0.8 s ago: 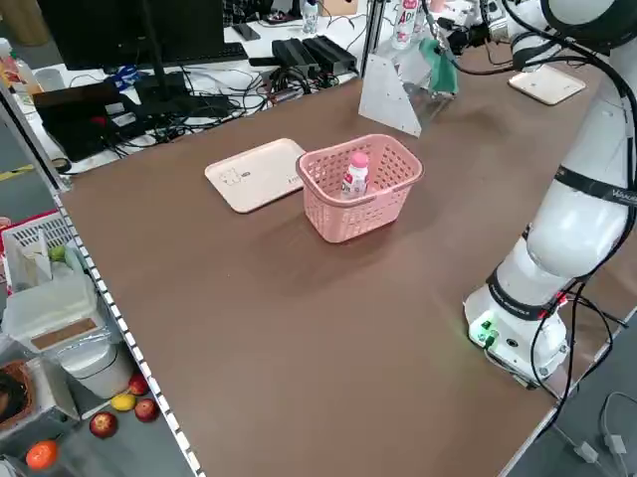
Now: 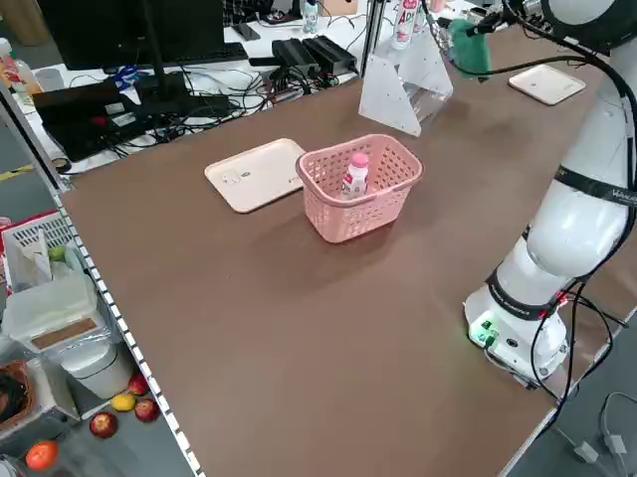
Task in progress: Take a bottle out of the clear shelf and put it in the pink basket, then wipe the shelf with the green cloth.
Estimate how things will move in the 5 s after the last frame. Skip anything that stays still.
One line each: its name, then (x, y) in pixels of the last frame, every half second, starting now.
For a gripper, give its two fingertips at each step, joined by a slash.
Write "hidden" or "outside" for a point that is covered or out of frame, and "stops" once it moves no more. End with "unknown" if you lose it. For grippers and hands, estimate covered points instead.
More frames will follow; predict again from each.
green cloth: (470, 49) (499, 44) (526, 41) (542, 44) (559, 46) (569, 52) (571, 62) (573, 72) stops
robot gripper: (468, 34)/(464, 28) (497, 27)/(497, 22) (523, 23)/(527, 19) (539, 27)/(544, 24) (556, 32)/(561, 29) (566, 39)/(572, 36) (568, 50)/(575, 47) (570, 60)/(577, 58) (569, 64)/(580, 63) (565, 63)/(583, 65) (565, 51)/(583, 53)

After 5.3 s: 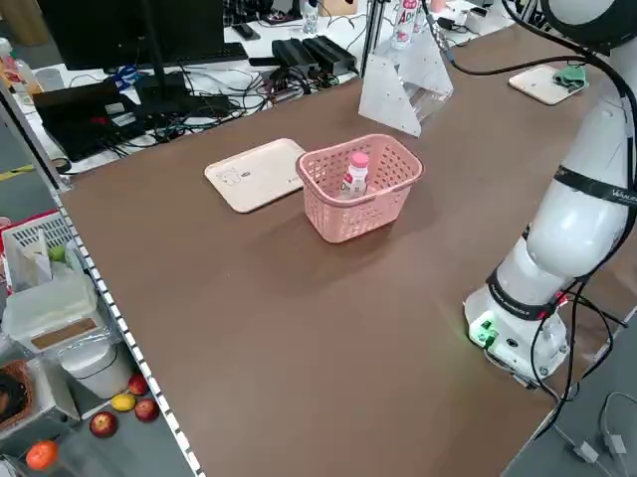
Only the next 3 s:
robot gripper: (564, 44)/(583, 46) (564, 38)/(583, 40) (564, 33)/(583, 35) stops

